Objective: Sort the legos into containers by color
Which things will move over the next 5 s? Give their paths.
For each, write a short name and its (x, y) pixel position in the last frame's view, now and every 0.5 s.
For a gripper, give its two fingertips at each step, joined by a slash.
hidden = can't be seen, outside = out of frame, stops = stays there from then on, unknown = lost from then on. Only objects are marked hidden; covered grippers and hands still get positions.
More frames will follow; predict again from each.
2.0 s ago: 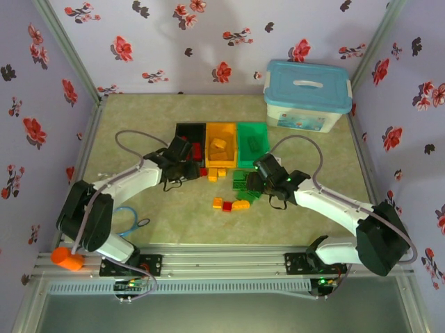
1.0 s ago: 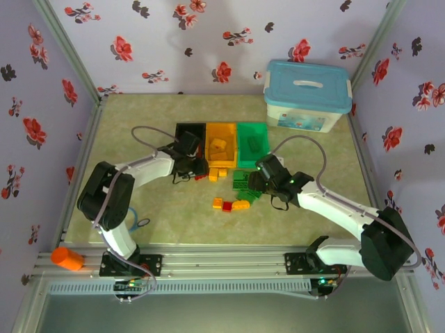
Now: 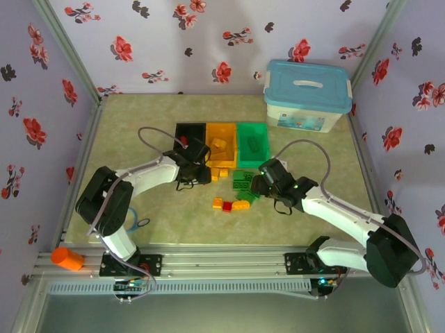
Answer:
long red brick: hidden (204, 178) (202, 178) (196, 169) (187, 147) hidden hidden (184, 144) stops
robot's left gripper: (196, 179)/(207, 178) (200, 177)/(210, 177) (202, 178)/(207, 178) (191, 166)/(196, 165) (187, 141)/(192, 140) (176, 145)/(191, 142) (171, 166)/(187, 163) (170, 184)/(185, 181) (167, 189)/(182, 185) stops
robot's right gripper: (257, 183)/(272, 186) (258, 184)/(273, 187) (258, 185)/(273, 189) (258, 186)/(273, 189) (258, 185)/(273, 188) (259, 187)/(274, 191) (250, 183)/(266, 186) (228, 193)/(244, 191) (217, 207)/(230, 196) (223, 213)/(232, 201) (225, 212)/(229, 206)

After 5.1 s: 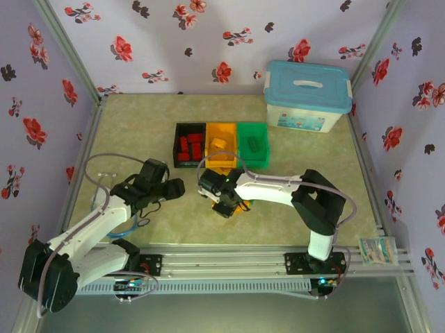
robot's left gripper: (166, 190)/(181, 187) (161, 188)/(176, 185) (158, 191)/(172, 187) (157, 195)/(171, 191) (167, 198)/(182, 196) (189, 195)/(204, 196) (206, 193)/(221, 195) (210, 201)/(223, 204) (213, 200)/(219, 202) (214, 181)/(221, 182) (213, 149)/(220, 149)
robot's right gripper: (225, 211)/(229, 205) (209, 182)/(214, 177) (188, 158)/(193, 154) (183, 154)/(198, 144) (199, 153)/(218, 143) (226, 159)/(252, 151) (247, 172)/(272, 168) (252, 177)/(278, 176) (253, 178)/(278, 177) (256, 181)/(281, 182) (262, 185)/(287, 187)

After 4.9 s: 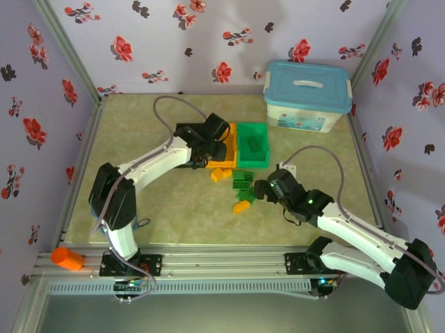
tall yellow brick: (217, 174) (217, 174) (217, 174) (217, 174) (218, 174) (218, 174) hidden hidden hidden hidden (216, 148)
robot's left gripper: (213, 152)/(220, 153) (214, 136)/(229, 138) (205, 153)/(220, 155) (209, 167)/(222, 170) (212, 170)/(223, 173) (214, 174)/(225, 177) (213, 177)/(220, 179) (212, 152)/(219, 154) (217, 140)/(229, 142) (210, 143)/(225, 145) (193, 161)/(208, 163)
robot's right gripper: (261, 185)/(286, 187) (265, 185)/(290, 188) (266, 186)/(291, 189) (265, 187)/(289, 191) (265, 189)/(289, 192) (265, 189)/(289, 192) (265, 189)/(289, 192) (264, 189)/(287, 193) (265, 189)/(287, 194) (264, 191)/(285, 195) (253, 185)/(272, 187)

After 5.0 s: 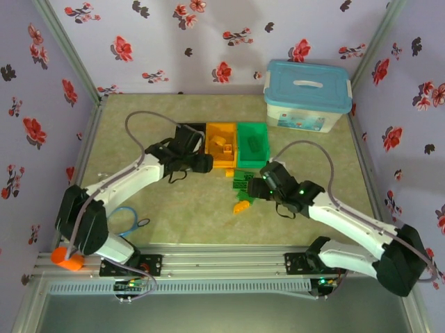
robot's left gripper: (193, 161)/(209, 163) (177, 181)/(193, 182) (171, 189)/(186, 189) stops
robot's right gripper: (253, 185)/(272, 187) (227, 176)/(243, 174) (219, 175)/(233, 172) (221, 174)/(234, 171) (215, 179)/(227, 175) (216, 175)/(229, 171) (218, 176)/(229, 172) (222, 176)/(227, 173) (221, 168)/(225, 167) (225, 153)/(228, 153) (211, 142)/(228, 139)

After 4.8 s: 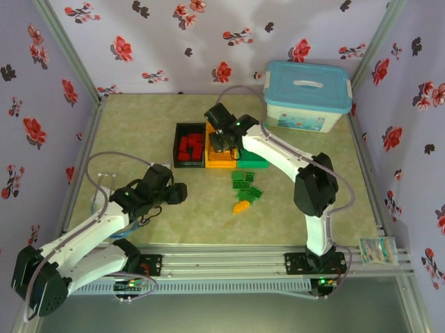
rounded yellow brick: (241, 206) (241, 206) (241, 206) (241, 206) hidden hidden (239, 190) hidden (212, 148) stops
robot's left gripper: (168, 190)/(183, 189) (173, 193)/(188, 194) (201, 194)/(215, 200) (229, 197)/(242, 207) (236, 202)/(246, 210) (238, 205)/(242, 208) (228, 181)/(232, 184) (210, 150)/(215, 151) (207, 134)/(222, 136) (196, 153)/(210, 155) (186, 170)/(200, 171)
robot's right gripper: (220, 144)/(224, 143) (218, 148)/(235, 146) (237, 157)/(255, 155) (265, 167)/(285, 169) (277, 173)/(296, 178) (277, 176)/(296, 181) (276, 178)/(294, 184) (273, 184)/(289, 189) (271, 185)/(286, 190) (258, 195)/(274, 196) (243, 195)/(259, 195)

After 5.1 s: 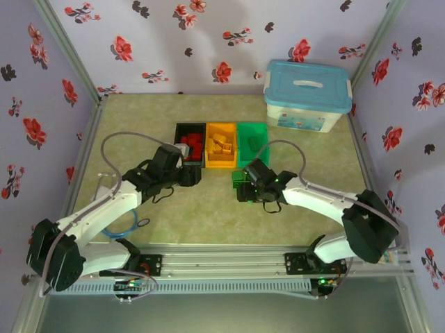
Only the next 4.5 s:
long green brick: (245, 197) hidden (232, 203) (232, 203) (231, 203) (230, 203) hidden (247, 151) (251, 150) hidden
robot's left gripper: (184, 172)/(199, 172) (179, 176)/(194, 176) (179, 176)/(193, 176) (177, 180)/(191, 180) (175, 181)/(189, 181) (174, 180)/(188, 181) (177, 193)/(191, 193) (181, 202)/(195, 203) (182, 205)/(196, 207) (184, 203)/(198, 205)
robot's right gripper: (242, 194)/(257, 194) (232, 199)/(247, 197) (218, 198)/(232, 195) (225, 201)/(239, 197) (224, 205)/(234, 201) (228, 200)/(234, 198) (239, 172)/(246, 171) (249, 145)/(256, 145) (243, 141)/(260, 140) (246, 166)/(265, 163)

